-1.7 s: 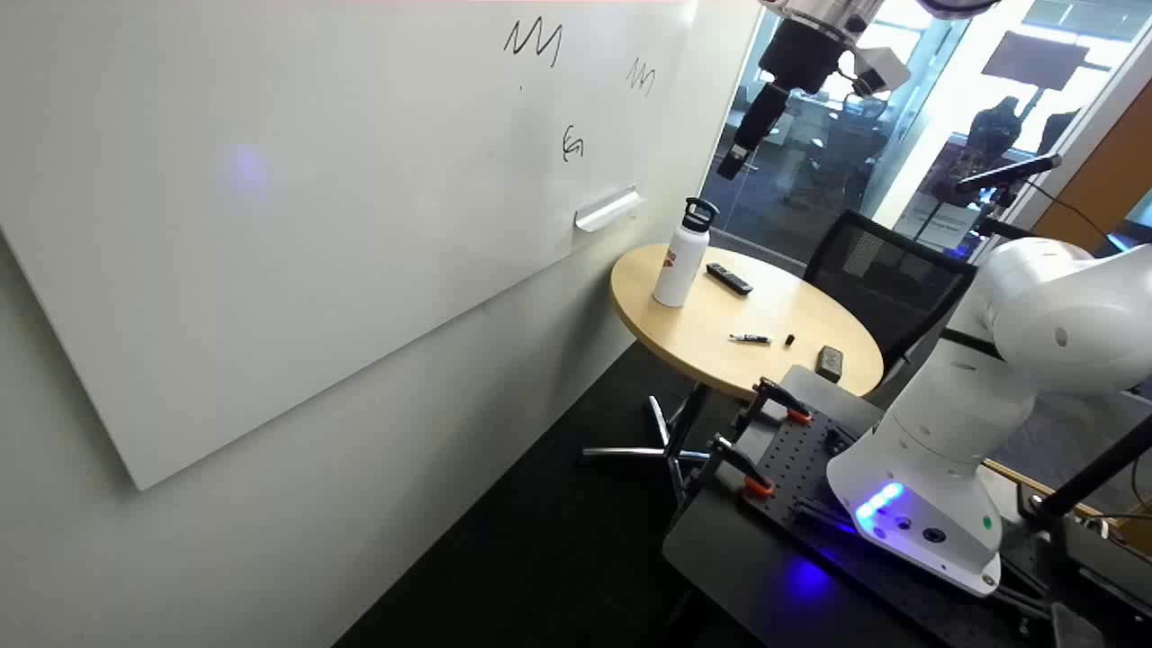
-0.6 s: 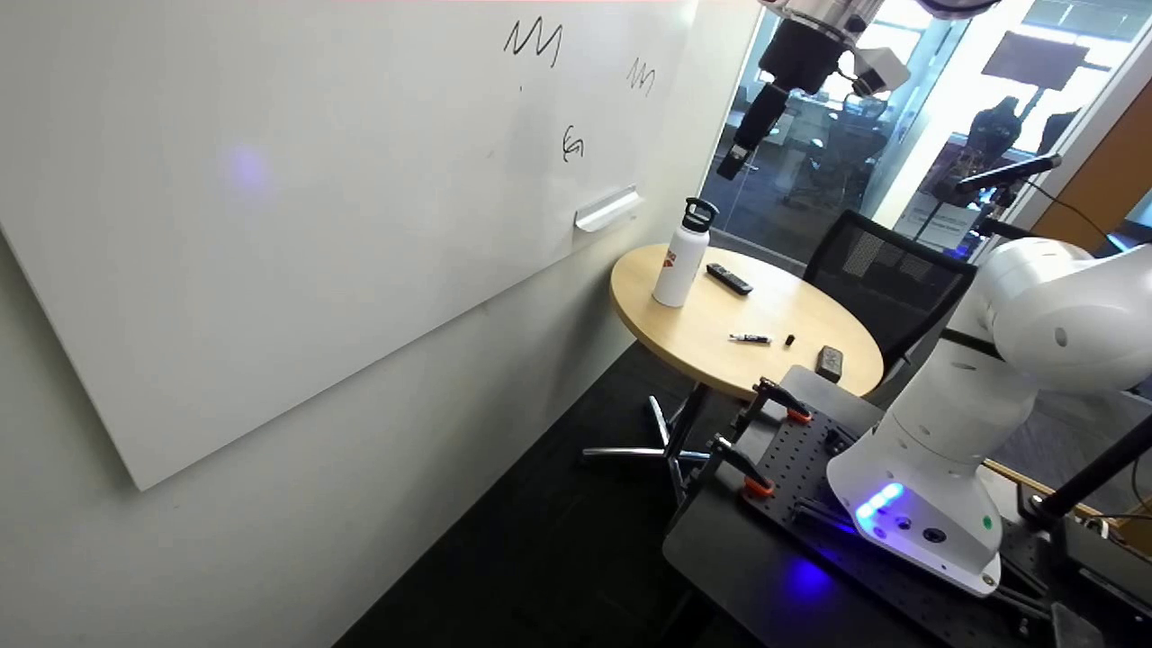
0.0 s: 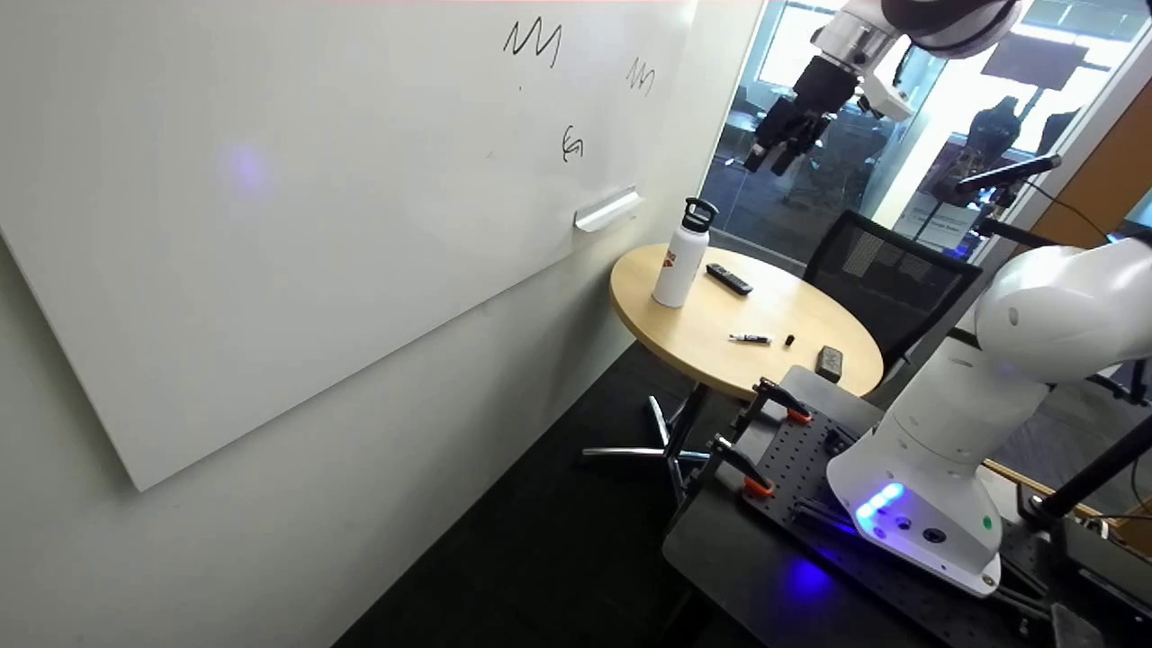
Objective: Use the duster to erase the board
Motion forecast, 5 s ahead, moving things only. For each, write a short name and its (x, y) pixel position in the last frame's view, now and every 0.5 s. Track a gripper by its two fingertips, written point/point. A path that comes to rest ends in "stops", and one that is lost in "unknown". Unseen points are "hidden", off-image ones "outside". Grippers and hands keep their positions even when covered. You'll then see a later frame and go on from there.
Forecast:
gripper: (772, 171)/(749, 168) (819, 209)/(787, 200) (821, 209)/(787, 200) (846, 249)/(807, 243) (864, 313)/(824, 305) (850, 305)/(812, 296) (853, 322)/(814, 313) (855, 343)/(816, 333) (857, 351)/(819, 340) (860, 356)/(822, 344) (852, 362)/(815, 350)

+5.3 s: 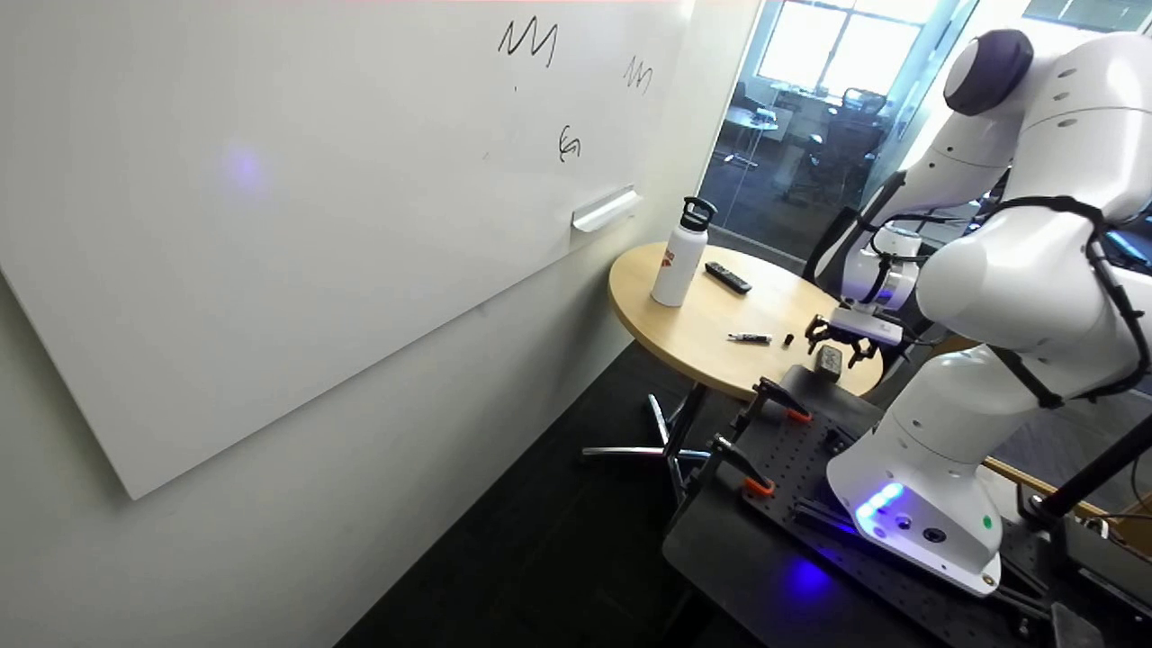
black whiteboard duster: (830, 364) (828, 364) (824, 345) (815, 296) (786, 252) (767, 248) (707, 216) (682, 143) (677, 87) (679, 48) (686, 4)
gripper: (850, 365)/(813, 353) (838, 367)/(817, 360) (837, 353)/(816, 348) (828, 298)/(808, 294) (790, 248)/(771, 247) (785, 249)/(766, 249) (707, 222)/(691, 222) (668, 134)/(654, 135) (678, 97)/(664, 97) (681, 40)/(669, 42) outside

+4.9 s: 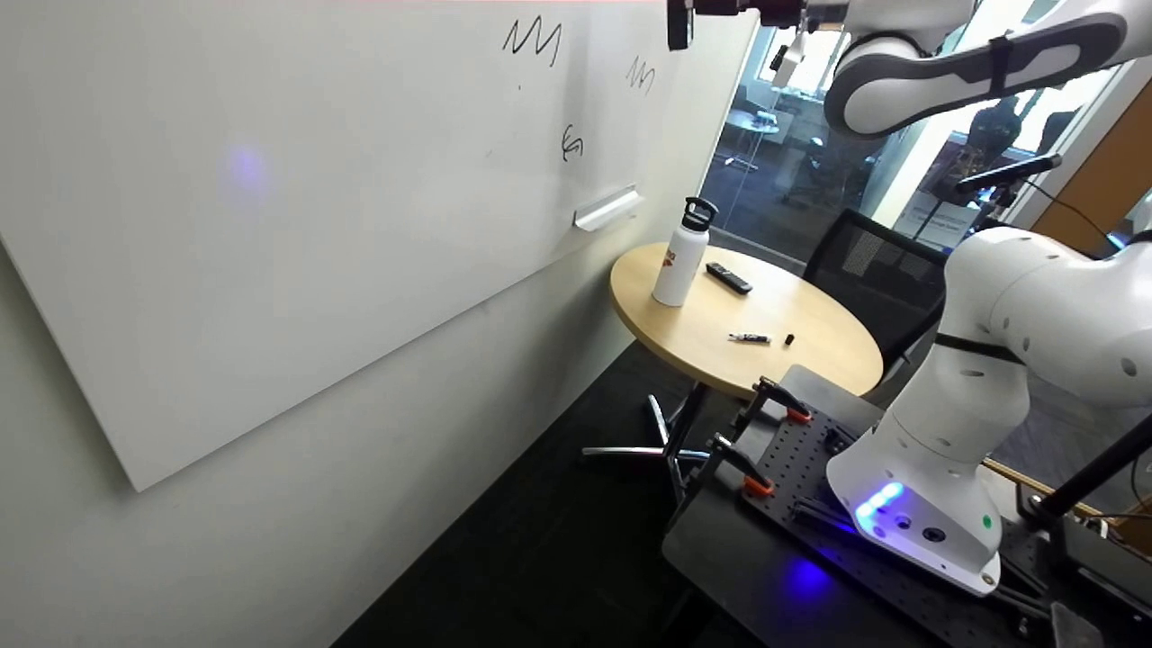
black whiteboard duster: (680, 5) (702, 0) (723, 1) (742, 12) (724, 26) (707, 40) (687, 56) (656, 65) (639, 67) (646, 68) (660, 75)
gripper: outside outside outside outside/(736, 4) (728, 22)/(716, 27) (699, 40)/(688, 46) (698, 46)/(686, 51) (653, 66)/(642, 71) (640, 63)/(629, 68) (646, 62)/(635, 68) (669, 71)/(657, 75)

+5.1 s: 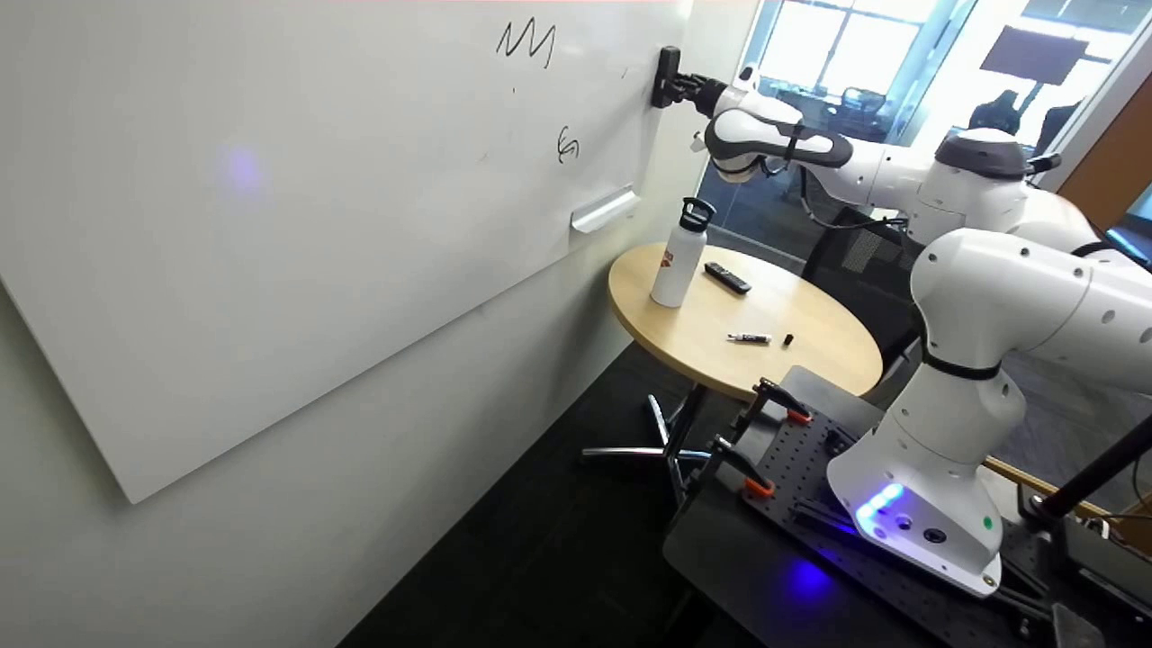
black whiteboard duster: (664, 77) (644, 85) (625, 92) (612, 80) (641, 55) (686, 79) (696, 106) (724, 162) (754, 225) (755, 243) (759, 270)
gripper: (670, 73)/(657, 76) (661, 77)/(649, 80) (627, 88)/(617, 93) (609, 75)/(601, 85) (637, 39)/(634, 56) (686, 69)/(685, 85) (686, 81)/(686, 96) (722, 161)/(724, 174) (747, 225)/(751, 237) (747, 234)/(750, 245) (757, 269)/(757, 280)

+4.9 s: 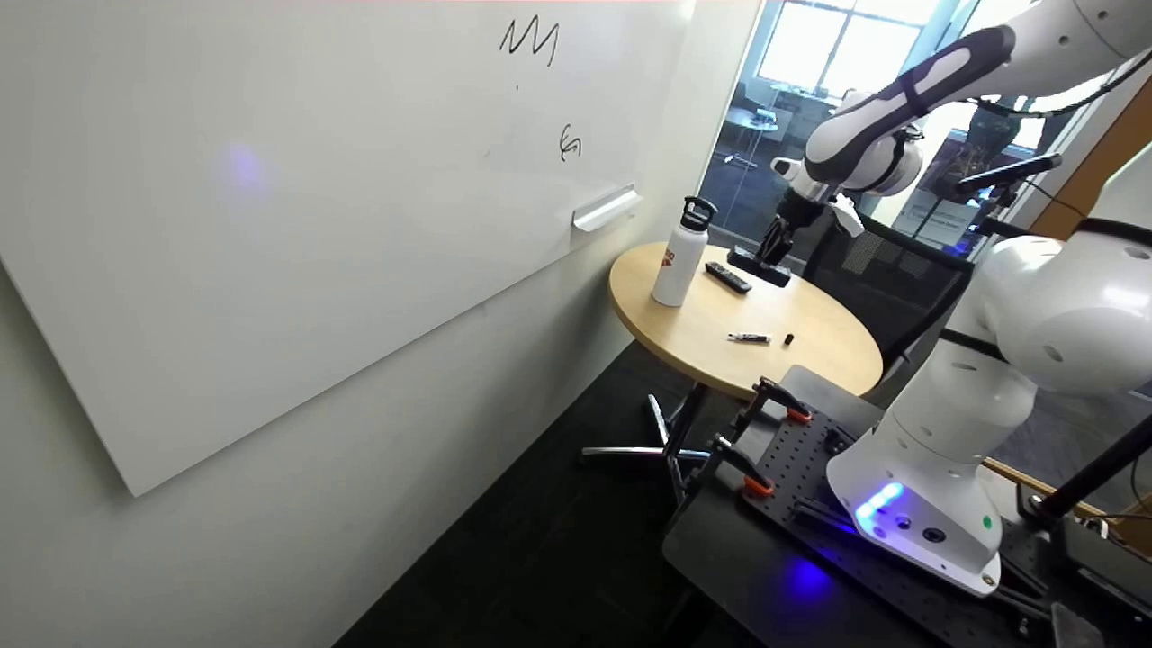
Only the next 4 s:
black whiteboard duster: (760, 268) (753, 282) (747, 295) (740, 308) (734, 316) (728, 324) (724, 332) stops
gripper: (756, 264)/(756, 274) (761, 288)/(758, 299) (752, 293)/(748, 303) (743, 306)/(738, 316) (739, 319)/(735, 329) (730, 321)/(728, 331) (722, 328)/(726, 338) (712, 322)/(722, 339) (704, 314)/(717, 338)

